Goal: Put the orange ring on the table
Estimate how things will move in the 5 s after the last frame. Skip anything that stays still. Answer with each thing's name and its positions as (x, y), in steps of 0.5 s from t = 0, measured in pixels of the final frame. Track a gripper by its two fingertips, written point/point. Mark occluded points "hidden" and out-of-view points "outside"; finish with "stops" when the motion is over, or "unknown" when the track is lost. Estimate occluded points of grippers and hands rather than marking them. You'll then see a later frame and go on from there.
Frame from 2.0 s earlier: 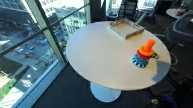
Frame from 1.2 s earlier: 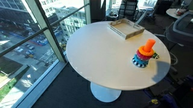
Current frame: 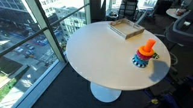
gripper: (192, 26)/(183, 31) (181, 33)/(171, 38) (177, 37)/(167, 42) (177, 38)/(167, 43) (169, 40)/(160, 45) (162, 44)/(152, 48) (160, 47)/(150, 51) (158, 49)/(149, 53) (156, 50)/(146, 54) (154, 51)/(145, 55) (154, 51)/(145, 55)

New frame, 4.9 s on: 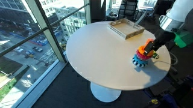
orange ring: (146, 51) (145, 50) (145, 50) (146, 48) (147, 42) (149, 36) (157, 44) (165, 53) (170, 60) stops
ring stacker toy with orange post: (143, 54) (143, 54) (143, 54) (142, 54) (142, 53) (141, 52) (141, 51) (142, 49) stops
gripper: (154, 51)/(145, 55) (152, 51)/(145, 54) (152, 51)/(145, 54) (153, 49)/(145, 52) (154, 43)/(147, 46) (158, 37)/(150, 39) (163, 33)/(156, 34) (166, 33)/(158, 34) (168, 36)/(157, 38) (173, 44)/(163, 47) (183, 41)/(173, 45)

